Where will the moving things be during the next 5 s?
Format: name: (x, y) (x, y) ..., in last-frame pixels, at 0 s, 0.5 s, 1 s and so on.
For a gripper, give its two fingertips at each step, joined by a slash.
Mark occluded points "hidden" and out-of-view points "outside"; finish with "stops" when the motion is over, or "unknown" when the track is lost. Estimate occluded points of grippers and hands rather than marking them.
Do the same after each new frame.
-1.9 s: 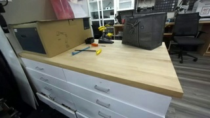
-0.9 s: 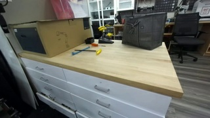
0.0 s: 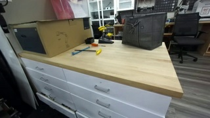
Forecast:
gripper: (8, 33)/(6, 31) (9, 34)/(6, 32) (18, 43)/(16, 40) (18, 55)/(15, 53) (22, 67)/(18, 65) (26, 77)/(22, 75) (28, 82)/(24, 79) (31, 86)/(29, 83) (36, 89)/(33, 86) (37, 91)/(34, 88) (39, 92)/(37, 89)

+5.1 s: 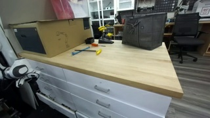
gripper: (40, 92)/(38, 89) (41, 93)/(39, 90) (43, 93)/(42, 89) (44, 94)/(43, 89) (44, 94)/(43, 89) (44, 94)/(43, 89) (46, 95)/(45, 90) (48, 95)/(46, 90) (50, 95)/(48, 90) stops

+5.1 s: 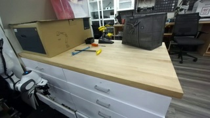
gripper: (50, 94)/(49, 89) (49, 95)/(49, 89) (48, 96)/(48, 90) (49, 97)/(49, 91) (49, 97)/(50, 91) (48, 97)/(48, 91) (39, 97)/(39, 91) (34, 93)/(34, 87) (31, 91)/(31, 85) (32, 89)/(32, 83) (33, 89)/(33, 83)

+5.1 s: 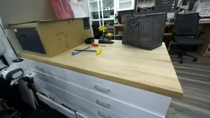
gripper: (33, 89)/(33, 83) (33, 86)/(33, 80) (32, 83)/(33, 78) (37, 81)/(38, 75) (35, 83)/(37, 77) (37, 85)/(40, 78) (37, 84)/(41, 78) (39, 84)/(44, 77) (39, 85)/(43, 79) (40, 87)/(44, 80) (40, 87)/(44, 80)

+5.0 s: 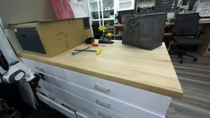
gripper: (40, 87)/(44, 80) (40, 87)/(44, 80) (40, 87)/(44, 80) (39, 87)/(44, 80) (39, 87)/(44, 80) (39, 87)/(44, 80) (38, 87)/(44, 80) (36, 89)/(41, 82) (36, 90)/(41, 82) (35, 90)/(39, 83) (33, 90)/(34, 83)

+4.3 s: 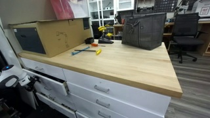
gripper: (36, 90)/(40, 83) (33, 90)/(35, 83) (33, 89)/(34, 83) (35, 88)/(36, 82) (39, 85)/(40, 79) (40, 84)/(41, 78) (40, 84)/(40, 78) (40, 84)/(40, 78) (39, 85)/(39, 79) stops

